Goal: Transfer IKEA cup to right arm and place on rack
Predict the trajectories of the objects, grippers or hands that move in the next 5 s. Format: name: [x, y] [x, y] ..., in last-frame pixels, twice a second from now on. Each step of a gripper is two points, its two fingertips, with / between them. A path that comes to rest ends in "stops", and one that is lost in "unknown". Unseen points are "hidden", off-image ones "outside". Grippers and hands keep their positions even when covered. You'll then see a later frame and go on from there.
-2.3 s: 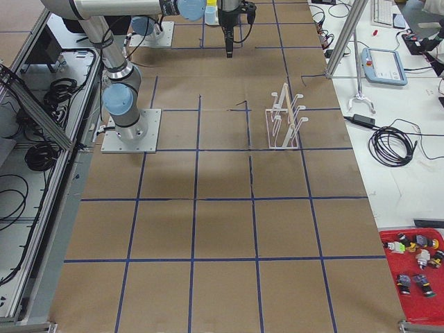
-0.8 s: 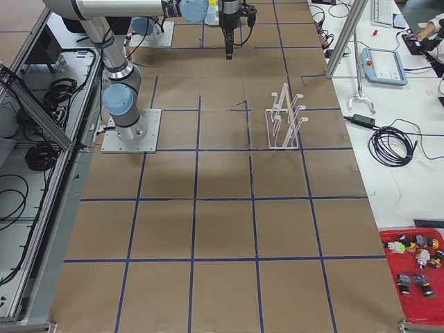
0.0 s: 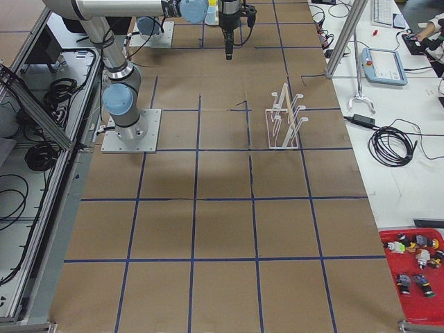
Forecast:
robot's left gripper: outside outside outside/[237, 5] [237, 8]/[237, 15] [235, 10]/[236, 17] [235, 13]/[235, 18] [234, 16]/[234, 17] [236, 10]/[236, 10] outside outside outside
robot's right gripper: [229, 45]/[229, 59] [229, 45]/[229, 59] [229, 45]/[229, 59] [229, 45]/[229, 59] [229, 46]/[229, 60] [229, 46]/[229, 60] [230, 45]/[229, 60] [237, 38]/[235, 56] [246, 39]/[236, 55] [253, 34]/[243, 52] [248, 31]/[239, 49]

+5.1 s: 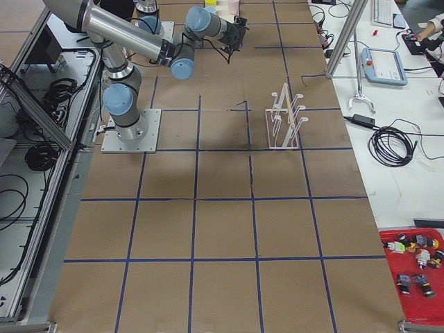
white cup: hidden [276, 3] [272, 8] [266, 16] [260, 24] [258, 27] [258, 29] stops
robot's left gripper: outside [272, 0]/[272, 0] [266, 20]/[266, 20] [259, 26]/[258, 26] [253, 25]/[253, 25] stops
robot's right gripper: [247, 30]/[238, 49] [247, 29]/[237, 47] [247, 29]/[237, 47] [247, 29]/[238, 47] [251, 30]/[241, 48] [254, 32]/[244, 50] [258, 27]/[246, 43] [261, 26]/[248, 41] [264, 25]/[252, 41] stops

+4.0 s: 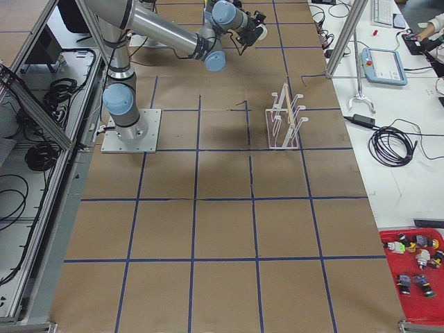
white cup: [259, 31] [259, 31] [259, 31] [259, 31] [263, 31] [268, 32] [274, 34] [288, 50] [303, 66] [308, 77] [305, 84]
robot's left gripper: [251, 27]/[250, 27] [251, 27]/[251, 27] [251, 27]/[251, 27] [251, 27]/[251, 27] [255, 26]/[251, 26] [258, 24]/[246, 23] [261, 16]/[251, 15] [273, 11]/[268, 11] [285, 6]/[287, 8] [271, 2]/[274, 8] outside
robot's right gripper: [264, 25]/[252, 41] [267, 25]/[254, 40] [268, 26]/[255, 41] [266, 28]/[257, 38] [265, 27]/[257, 38] [267, 27]/[258, 38] [280, 30]/[272, 43] [298, 51]/[295, 65] [314, 62]/[316, 73] [317, 74]/[319, 85] [313, 81]/[315, 91]

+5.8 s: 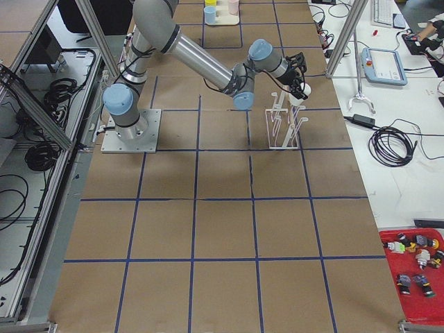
robot's left gripper: outside outside outside/[210, 5] [211, 6]/[211, 14] [210, 13]/[209, 20] [209, 14]/[209, 20] [213, 12]/[213, 12] outside outside outside outside
robot's right gripper: [305, 87]/[307, 98] [305, 83]/[308, 98] [309, 79]/[312, 94] [313, 58]/[317, 75] [307, 41]/[309, 60] [298, 34]/[290, 54] [284, 23]/[275, 42] [277, 25]/[268, 42] stops

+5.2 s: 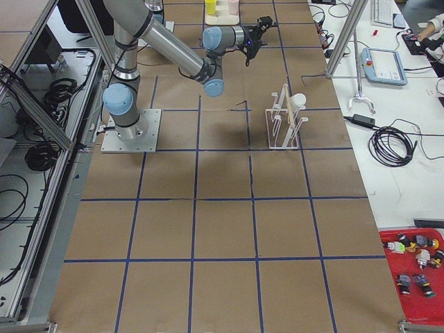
light blue cup: hidden hidden [278, 8] [274, 16] [270, 21] stops
robot's left gripper: outside outside [272, 11]/[272, 11] [267, 19]/[267, 19] [263, 23]/[262, 23] [262, 23]/[262, 23] [263, 22]/[262, 23] [263, 23]/[263, 23] [263, 23]/[263, 23] [264, 22]/[263, 23] [269, 21]/[260, 22]
robot's right gripper: [277, 26]/[268, 43] [277, 28]/[267, 44] [275, 29]/[266, 45] [275, 28]/[265, 44] [274, 21]/[265, 37] [275, 20]/[266, 36] [277, 19]/[268, 35] [280, 17]/[270, 33] stops

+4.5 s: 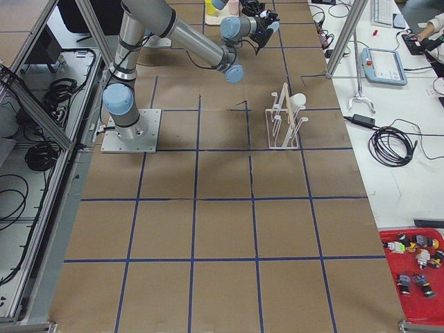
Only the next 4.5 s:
light blue cup: [271, 23] [271, 23] [272, 23] [278, 31] [293, 48] [305, 65] [308, 82] [311, 99] [311, 114] [303, 124]
robot's left gripper: [264, 22]/[263, 23] [269, 21]/[260, 22] [272, 12]/[259, 15] [274, 4]/[264, 8] [279, 1]/[274, 7] outside/[284, 5] outside/[268, 1] outside outside outside
robot's right gripper: [279, 21]/[272, 32] [278, 21]/[272, 32] [279, 20]/[272, 32] [284, 25]/[278, 37] [299, 41]/[296, 56] [312, 58]/[315, 70] [321, 78]/[326, 89] [322, 97]/[327, 107] [317, 103]/[321, 114] [310, 105]/[315, 118]

